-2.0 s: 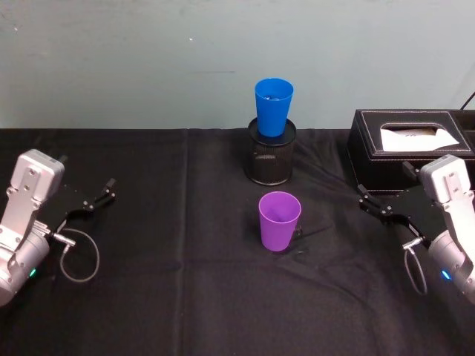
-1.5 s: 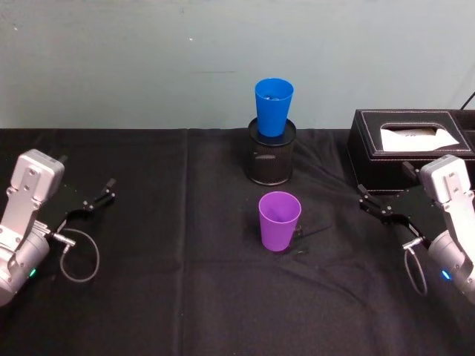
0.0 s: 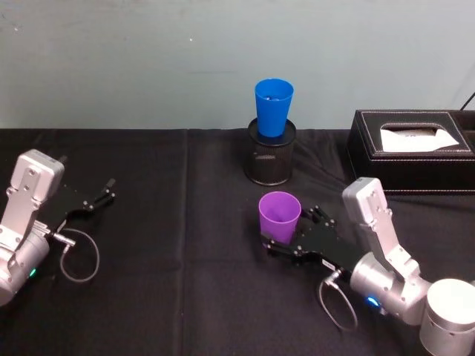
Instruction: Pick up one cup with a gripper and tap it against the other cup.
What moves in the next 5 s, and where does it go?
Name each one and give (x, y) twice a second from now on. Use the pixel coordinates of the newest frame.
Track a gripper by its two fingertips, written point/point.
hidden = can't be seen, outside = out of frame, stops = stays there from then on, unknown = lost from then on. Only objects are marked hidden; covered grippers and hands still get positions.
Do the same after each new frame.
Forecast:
purple plastic cup: (279, 220) (279, 218) (286, 192) (290, 178) stops
robot's right gripper: (264, 236)/(297, 208) (257, 224)/(285, 203) (266, 193)/(293, 175) (269, 179)/(296, 162) stops

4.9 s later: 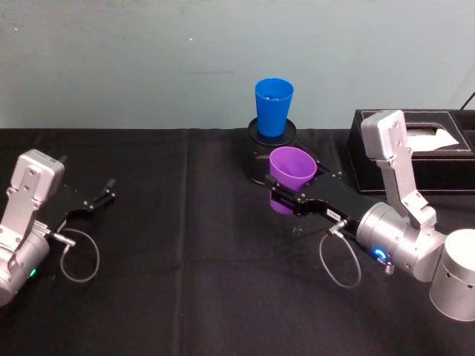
purple plastic cup: (290, 179) (285, 163) (277, 147) (277, 135) (278, 132) stops
robot's right gripper: (269, 180)/(296, 163) (265, 166)/(292, 150) (257, 145)/(282, 131) (259, 133)/(285, 120) (260, 130)/(286, 118) stops

